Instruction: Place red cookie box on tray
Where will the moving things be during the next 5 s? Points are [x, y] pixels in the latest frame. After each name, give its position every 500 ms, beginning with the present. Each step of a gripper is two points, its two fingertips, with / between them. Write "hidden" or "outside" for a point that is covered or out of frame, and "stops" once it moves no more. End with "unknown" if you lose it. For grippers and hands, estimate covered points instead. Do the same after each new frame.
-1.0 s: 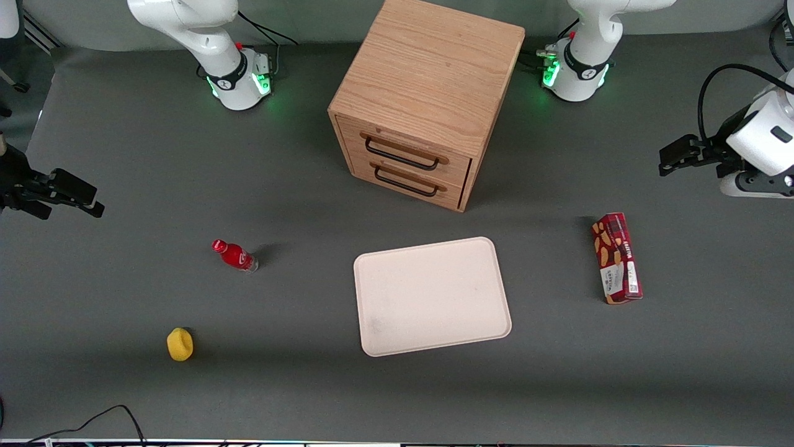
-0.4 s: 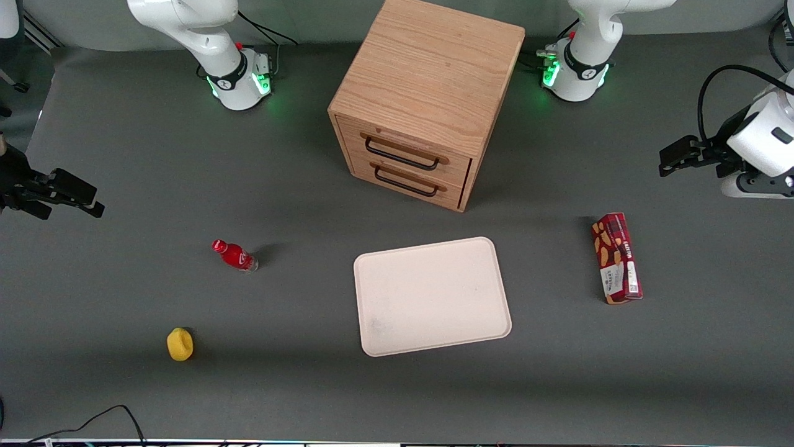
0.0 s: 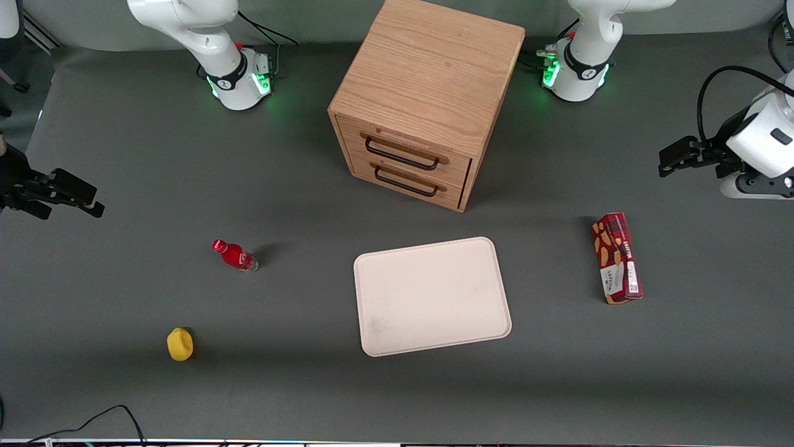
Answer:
red cookie box: [617, 258] [617, 258] [617, 258] [617, 258] [617, 258] [594, 262] [556, 269] [523, 276] [501, 283] [490, 287] [490, 288]
gripper: [662, 172]/[715, 173] [661, 174]/[713, 175] [658, 177]/[710, 178] [640, 228]/[683, 227] [610, 275]/[645, 273] [616, 275]/[625, 275] [590, 288]/[595, 287] [519, 295]/[524, 294] [495, 303]/[500, 303] [490, 306]/[502, 304] [492, 306]/[528, 300]

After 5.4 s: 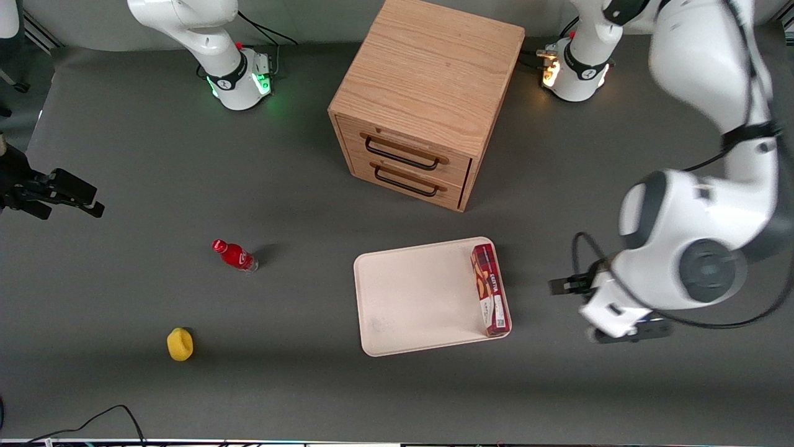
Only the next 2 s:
gripper: [560, 286]/[603, 281] [658, 237]/[706, 237] [707, 185]/[763, 184] [674, 201]/[724, 197] [670, 197]/[719, 193]

